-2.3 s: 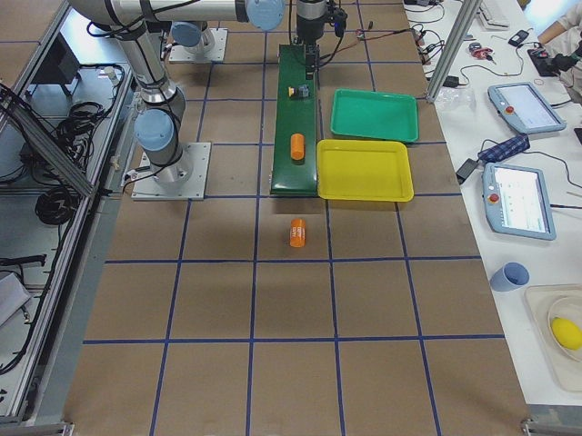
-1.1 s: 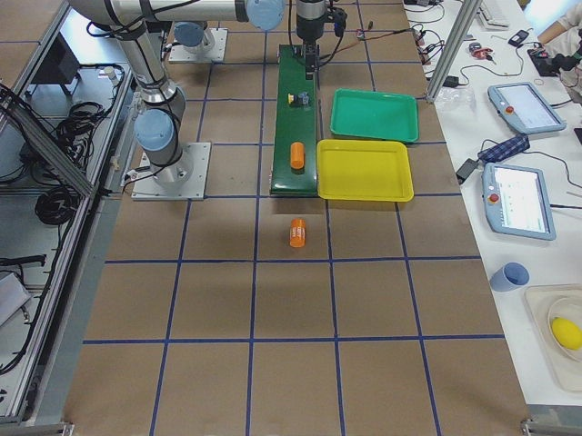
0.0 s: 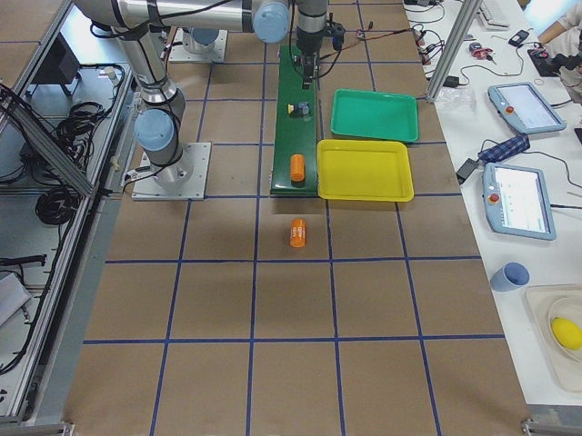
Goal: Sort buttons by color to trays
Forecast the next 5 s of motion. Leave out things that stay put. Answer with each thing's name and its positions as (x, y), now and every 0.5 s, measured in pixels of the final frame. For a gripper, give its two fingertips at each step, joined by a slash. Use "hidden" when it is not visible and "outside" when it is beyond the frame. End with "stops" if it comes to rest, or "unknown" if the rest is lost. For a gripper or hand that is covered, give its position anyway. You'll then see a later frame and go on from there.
plain orange cylinder: (297, 167) (297, 172) (296, 180) (296, 193) (296, 207) (290, 213) (280, 214) (271, 214) stops
orange cylinder with white print: (297, 233) (297, 233) (297, 233) (297, 234) (297, 235) (300, 237) (304, 239) (308, 242) stops
yellow push button: (298, 109) (298, 112) (298, 116) (298, 120) (298, 124) (306, 127) (320, 129) (333, 130) (337, 143) (339, 159) (341, 175)
green push button: (300, 60) hidden hidden hidden hidden hidden hidden hidden hidden hidden (300, 91)
yellow push button: hidden hidden hidden hidden (310, 22) (308, 27) (304, 36) (300, 45) (299, 49) (299, 52) (299, 56)
robot's left gripper: (296, 19)/(300, 28) (295, 25)/(299, 33) (298, 26)/(300, 31) (306, 16)/(307, 21) (305, 17)/(305, 22) (300, 32)/(299, 37) (297, 38)/(296, 43) (295, 42)/(293, 47) (299, 27)/(298, 38) (304, 2)/(305, 13) (308, 2)/(309, 13)
robot's right gripper: (304, 72)/(305, 90) (297, 98)/(297, 116) (293, 103)/(293, 122) (294, 105)/(294, 122) (296, 113)/(296, 127) (299, 121)/(299, 132) (307, 122)/(307, 128) (334, 126)/(336, 131) (349, 157)/(352, 163) (348, 174)/(352, 185) (344, 156)/(351, 177)

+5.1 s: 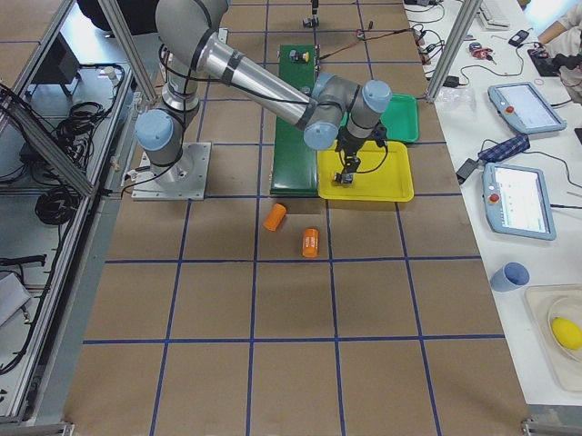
green push button: (300, 91) hidden hidden hidden hidden (299, 111) (299, 115) (299, 119) (299, 123) (303, 124) (311, 122)
green push button: (311, 22) (311, 21) (312, 21) (312, 21) (311, 20) (310, 20) (303, 35) hidden hidden hidden hidden
robot's left gripper: (308, 4)/(310, 14) (306, 12)/(309, 22) (306, 18)/(308, 26) (310, 20)/(311, 24) (311, 13)/(311, 17) (305, 25)/(304, 30) (300, 37)/(299, 41) (297, 41)/(296, 45) (298, 36)/(296, 44) (303, 10)/(301, 20) outside
robot's right gripper: (338, 151)/(345, 172) (307, 129)/(311, 150) (297, 124)/(300, 142) (297, 125)/(300, 141) (298, 123)/(299, 140) (299, 117)/(299, 135) (300, 110)/(300, 128) (300, 109)/(301, 126) (300, 116)/(300, 130) (302, 119)/(302, 128) (314, 118)/(315, 125)

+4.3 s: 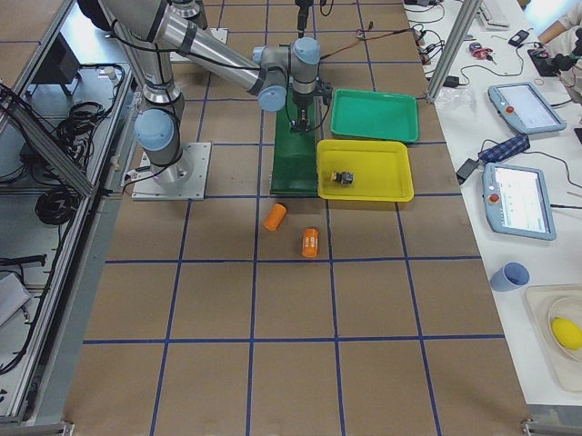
green push button: (299, 125) (308, 123) (316, 121) (330, 124) (344, 126) (350, 127) stops
yellow push button: hidden hidden hidden hidden (298, 99) (298, 101) (298, 104) (298, 107) (298, 111) (298, 116) (298, 120)
robot's left gripper: (301, 25)/(299, 34) outside/(297, 1) outside outside outside outside outside stops
robot's right gripper: (300, 118)/(301, 130) (307, 118)/(308, 126) (325, 121)/(326, 129) (345, 118)/(346, 127) (352, 113)/(353, 122) (350, 106)/(352, 122) (335, 95)/(338, 114) (302, 106)/(305, 124) (294, 116)/(295, 133) (295, 114)/(294, 131) (301, 112)/(299, 127)

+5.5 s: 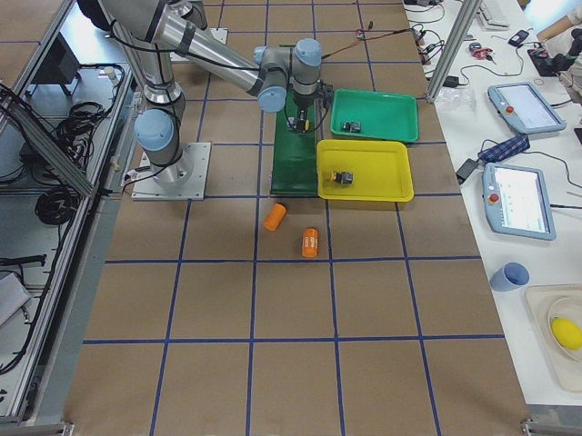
yellow push button: (298, 124) (305, 128) (334, 131) (340, 144) (347, 156) (353, 169) stops
green push button: hidden hidden (297, 92) hidden hidden hidden hidden hidden hidden hidden (297, 122)
robot's right gripper: (301, 119)/(301, 131) (311, 124)/(311, 130) (341, 127)/(342, 132) (359, 146)/(361, 154) (349, 138)/(353, 153) (308, 129)/(310, 142) (291, 133)/(293, 147) (291, 127)/(293, 146) (293, 122)/(293, 142) (291, 114)/(290, 133) (291, 112)/(289, 131)

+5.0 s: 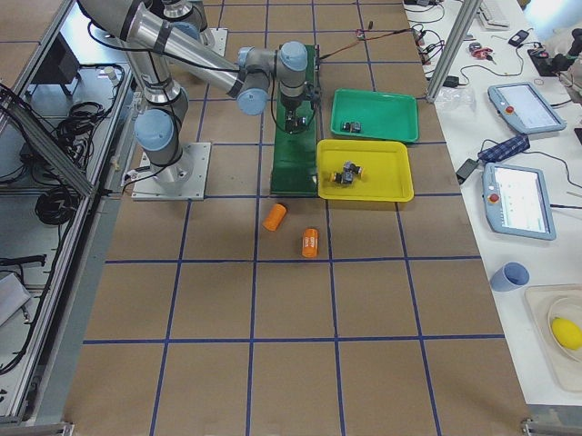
green push button: (296, 122) (303, 121) (310, 121) (319, 120) (332, 118) (345, 115) stops
robot's right gripper: (291, 112)/(289, 131) (292, 117)/(291, 135) (296, 126)/(296, 134) (326, 112)/(327, 120) (350, 88)/(352, 96) (352, 80)/(356, 94) (340, 64)/(343, 82) (316, 49)/(320, 68) (314, 44)/(319, 63) stops

